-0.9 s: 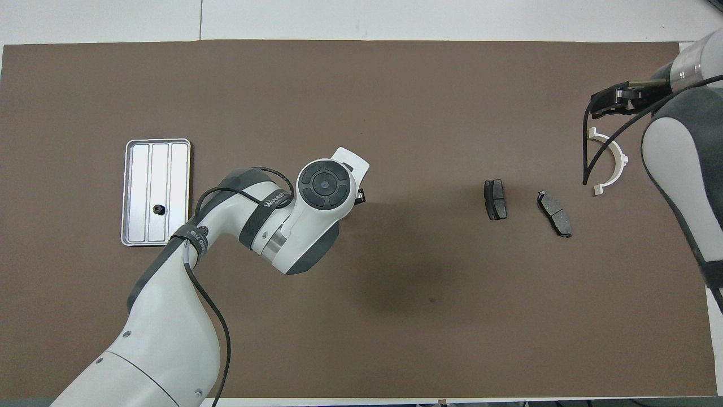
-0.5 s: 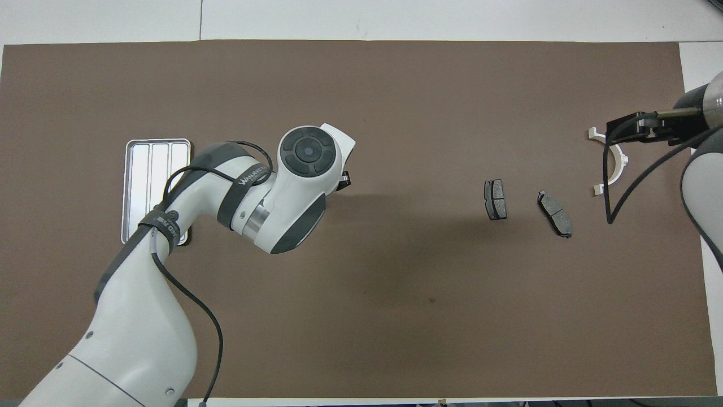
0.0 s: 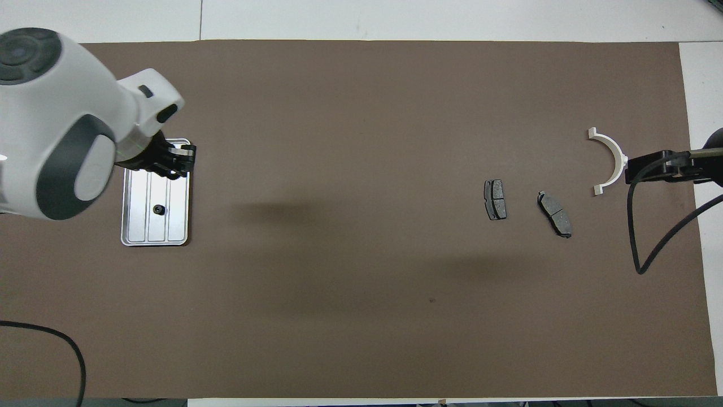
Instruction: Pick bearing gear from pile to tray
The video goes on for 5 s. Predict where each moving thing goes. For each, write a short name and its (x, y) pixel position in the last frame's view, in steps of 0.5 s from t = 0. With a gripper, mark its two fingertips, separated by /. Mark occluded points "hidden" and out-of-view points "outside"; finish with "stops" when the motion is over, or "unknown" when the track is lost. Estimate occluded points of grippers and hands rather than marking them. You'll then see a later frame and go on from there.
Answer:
robot's left gripper: (187, 170)/(168, 170) (123, 160)/(105, 159) (145, 159)/(129, 158) (156, 159)/(141, 158) (164, 163)/(150, 162) (166, 165)/(151, 164) (164, 159)/(124, 157) (86, 155)/(30, 157) (67, 175)/(5, 178) stops
robot's right gripper: (695, 175)/(631, 175) (690, 175)/(627, 175) (674, 176)/(614, 174) stops

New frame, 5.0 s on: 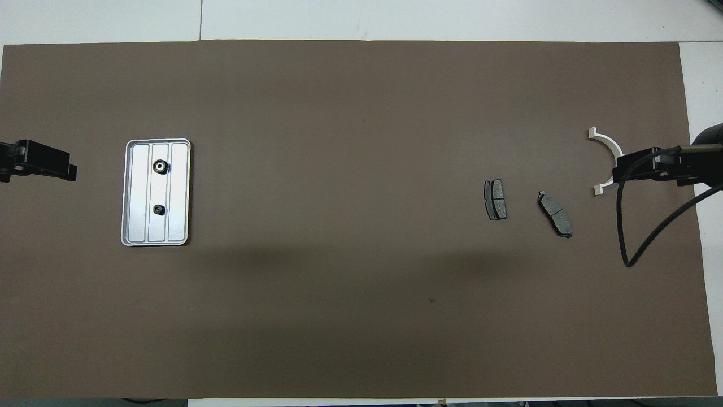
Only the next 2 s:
robot's left gripper: (65, 173)/(2, 175) (79, 171)/(16, 171) stops

